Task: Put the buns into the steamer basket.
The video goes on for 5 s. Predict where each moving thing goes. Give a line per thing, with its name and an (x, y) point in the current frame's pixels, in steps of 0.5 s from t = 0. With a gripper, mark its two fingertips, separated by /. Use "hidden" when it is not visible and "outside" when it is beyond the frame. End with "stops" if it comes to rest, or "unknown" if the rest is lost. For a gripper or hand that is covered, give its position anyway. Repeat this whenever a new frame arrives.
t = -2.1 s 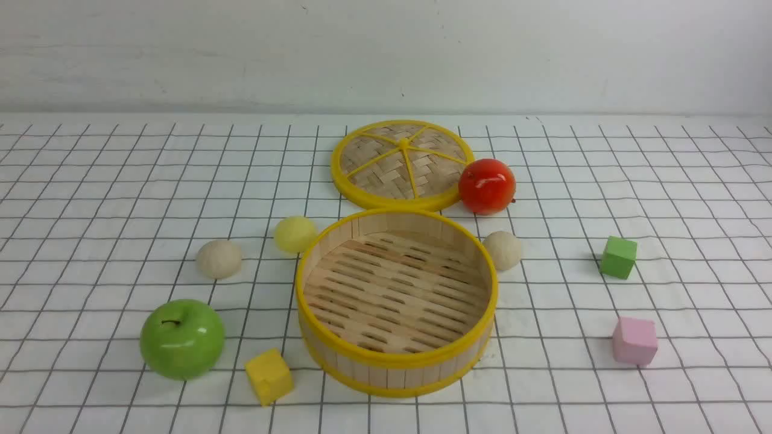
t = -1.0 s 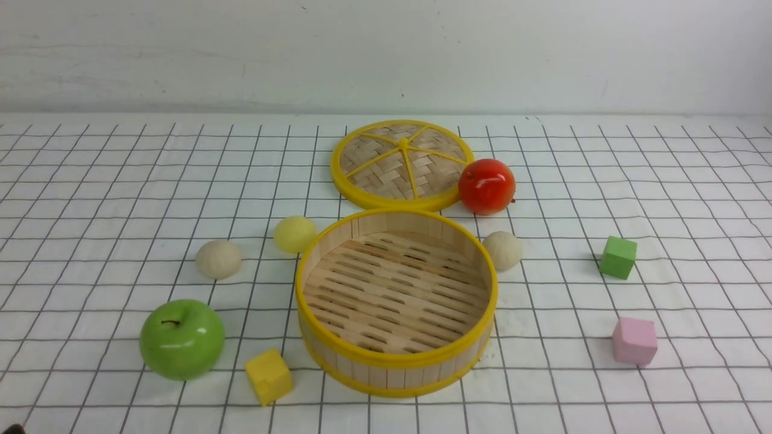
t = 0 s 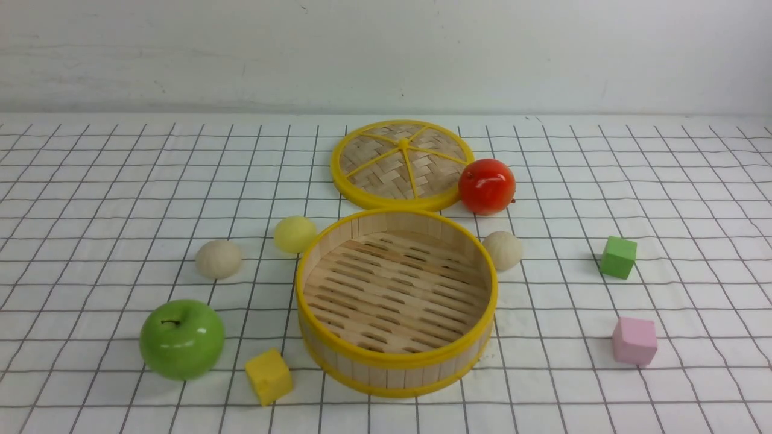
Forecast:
white bun: (220, 259) (220, 259) (220, 259) (220, 259) (219, 256) (216, 248) (296, 260) (334, 275) (333, 285) (331, 295) (330, 297)
robot's left gripper: outside (93, 218)/(119, 205) (178, 218)/(200, 213) (206, 232)/(227, 229) (211, 246)/(230, 244) (221, 244)/(221, 243) (285, 224)/(285, 224) (349, 276)/(351, 276) (320, 236)/(354, 237) (261, 166)/(288, 164) (289, 207)/(312, 204)

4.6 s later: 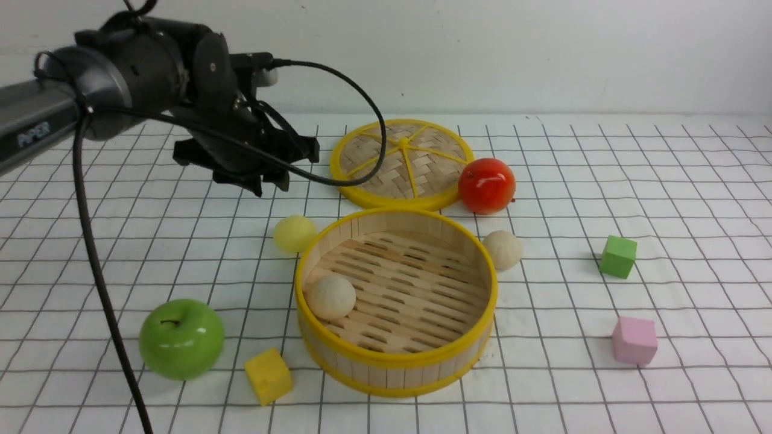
yellow bun: (296, 235) (296, 235) (292, 232) (312, 235) (369, 251) (364, 262) stops
robot's left gripper: (272, 177)/(297, 174) (290, 210)/(313, 206) (302, 224)/(307, 223) (295, 174)/(295, 174) (377, 223)/(378, 223) (361, 243)/(399, 236) (248, 127)/(306, 124) outside outside outside outside

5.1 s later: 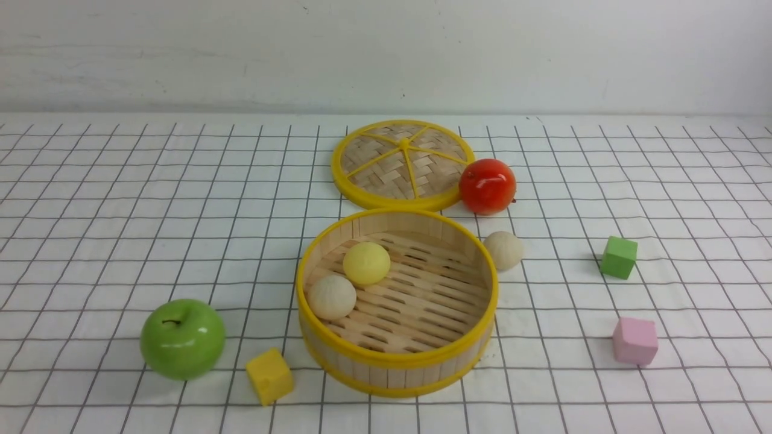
robot's right gripper: outside outside outside outside outside outside outside (760, 255)/outside (597, 239)/(621, 242) (512, 204)/(536, 206) (487, 233)/(512, 235)

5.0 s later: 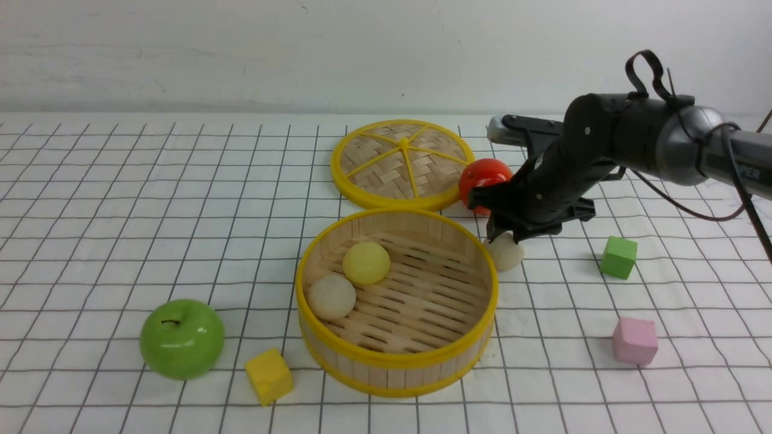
white bun: (503, 252) (511, 218) (481, 237) (428, 298) stops
robot's right gripper: (487, 233)/(512, 235) (516, 231)/(518, 231) (467, 216)/(468, 216) (418, 287)/(432, 282) (462, 218)/(514, 203) (758, 295)/(768, 291) outside outside outside outside outside

